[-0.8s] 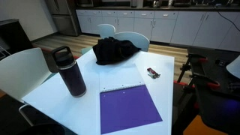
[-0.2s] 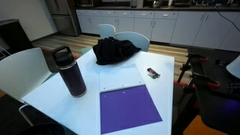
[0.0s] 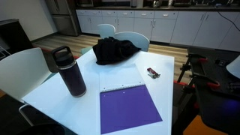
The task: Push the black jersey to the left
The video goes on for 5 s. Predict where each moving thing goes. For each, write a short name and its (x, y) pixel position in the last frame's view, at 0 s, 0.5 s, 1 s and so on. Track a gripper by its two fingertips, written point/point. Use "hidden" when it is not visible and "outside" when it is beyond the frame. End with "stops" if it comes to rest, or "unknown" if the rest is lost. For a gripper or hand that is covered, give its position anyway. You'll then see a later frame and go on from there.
gripper: outside outside (141, 11)/(133, 15) (139, 16)/(130, 18) (136, 32)/(128, 31) (135, 33)/(127, 32) (128, 38)/(126, 36) (121, 45)/(120, 45) (114, 50)/(114, 50) (108, 53)/(108, 53) (103, 56)/(103, 56)

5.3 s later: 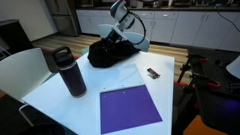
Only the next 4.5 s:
black jersey: (111, 53) (111, 53) (111, 53) (110, 53) (107, 54) (106, 55) (103, 57) stops
gripper: (103, 53)/(103, 53) (115, 41)/(115, 41) (128, 43)/(128, 43) (127, 49)/(126, 49) (121, 53)/(121, 53) (114, 57)/(114, 57) (105, 61)/(105, 61) (101, 62)/(101, 62) (110, 49)/(110, 49) (114, 36)/(114, 36)

